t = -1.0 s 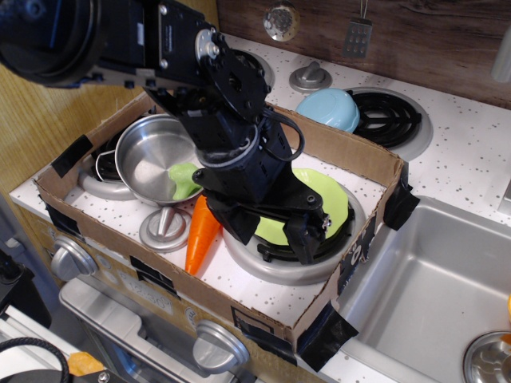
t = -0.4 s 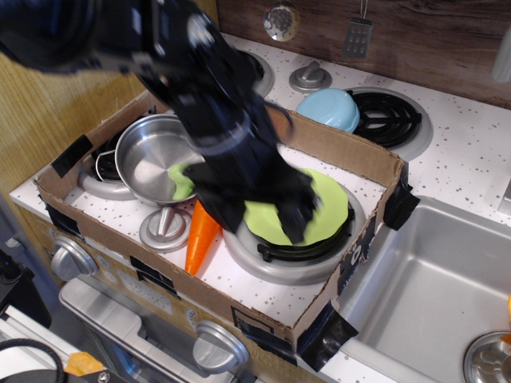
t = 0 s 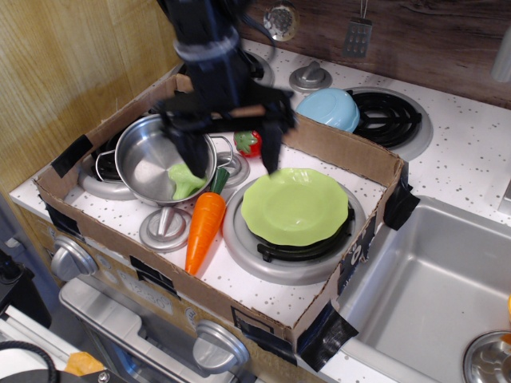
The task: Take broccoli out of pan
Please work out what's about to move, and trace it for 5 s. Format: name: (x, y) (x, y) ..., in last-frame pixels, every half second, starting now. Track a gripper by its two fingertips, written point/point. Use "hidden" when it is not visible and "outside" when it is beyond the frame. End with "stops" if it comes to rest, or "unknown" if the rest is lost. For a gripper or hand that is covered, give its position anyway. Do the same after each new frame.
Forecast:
green toy broccoli: (186, 180) (186, 180) (186, 180) (186, 180) (186, 180) (186, 180) (186, 180) (184, 181) (174, 184) (172, 144) (228, 186)
black robot gripper: (199, 176)/(271, 172) (158, 171)/(225, 161) (137, 160)/(197, 158) (144, 165)/(202, 162) (149, 181)/(206, 175) (151, 182)/(206, 174) (154, 185)/(208, 176) (157, 188)/(206, 178) (157, 188)/(192, 184) (153, 150)/(194, 146) (208, 190)/(253, 184)

